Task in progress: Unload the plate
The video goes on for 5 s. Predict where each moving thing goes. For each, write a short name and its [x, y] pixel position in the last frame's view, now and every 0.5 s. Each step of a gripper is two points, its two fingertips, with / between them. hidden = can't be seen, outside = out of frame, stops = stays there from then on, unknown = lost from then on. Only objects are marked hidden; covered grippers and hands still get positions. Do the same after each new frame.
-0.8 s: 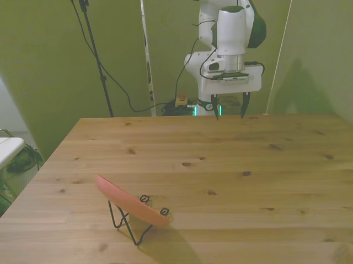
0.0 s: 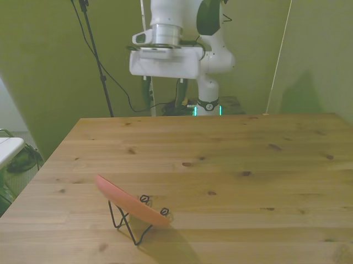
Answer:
gripper: [151, 110]/[177, 113] [121, 101]/[148, 104] [85, 117]/[116, 127] [65, 150]/[99, 161] [75, 164]/[111, 174] [76, 167]/[113, 175] [66, 175]/[107, 182] [64, 180]/[107, 183] [67, 184]/[105, 184] [81, 189]/[107, 188] [91, 190]/[99, 189]

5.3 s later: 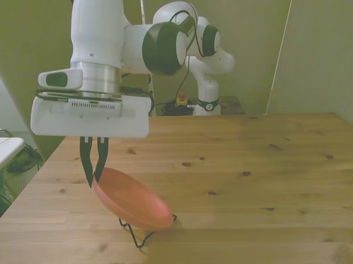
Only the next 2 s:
orange plate: [133, 200] [184, 173] [216, 207] [227, 214] [224, 216]
gripper: [95, 184]/[95, 184] [145, 167]/[145, 167] [183, 207]/[183, 207] [193, 219]/[193, 219] [188, 219]/[188, 219]

